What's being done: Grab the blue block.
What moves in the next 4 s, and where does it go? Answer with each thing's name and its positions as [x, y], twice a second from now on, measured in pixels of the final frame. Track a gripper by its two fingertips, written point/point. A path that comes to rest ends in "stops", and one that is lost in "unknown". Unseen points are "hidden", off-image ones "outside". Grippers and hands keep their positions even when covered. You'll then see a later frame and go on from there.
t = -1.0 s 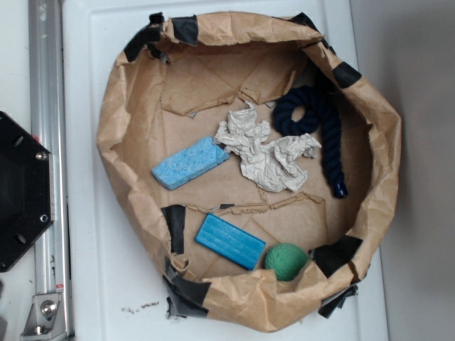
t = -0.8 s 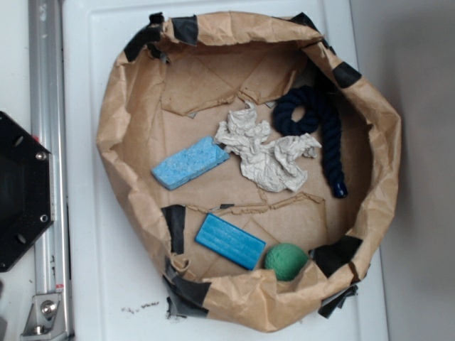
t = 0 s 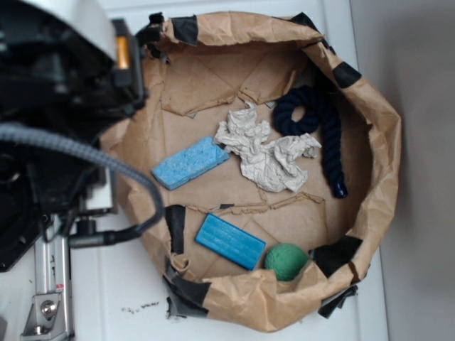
blue rectangular block: [230, 242] [230, 242] [230, 242] [230, 242] [230, 242] hidden hidden hidden [228, 148]
black robot gripper: [89, 71]/[85, 149] [181, 104]/[174, 176] [238, 131]/[231, 195] [241, 157]/[233, 221] [243, 163]/[235, 224] [242, 190]/[232, 247] [237, 226]/[225, 259] [236, 172]/[224, 215] [235, 117]/[223, 170]

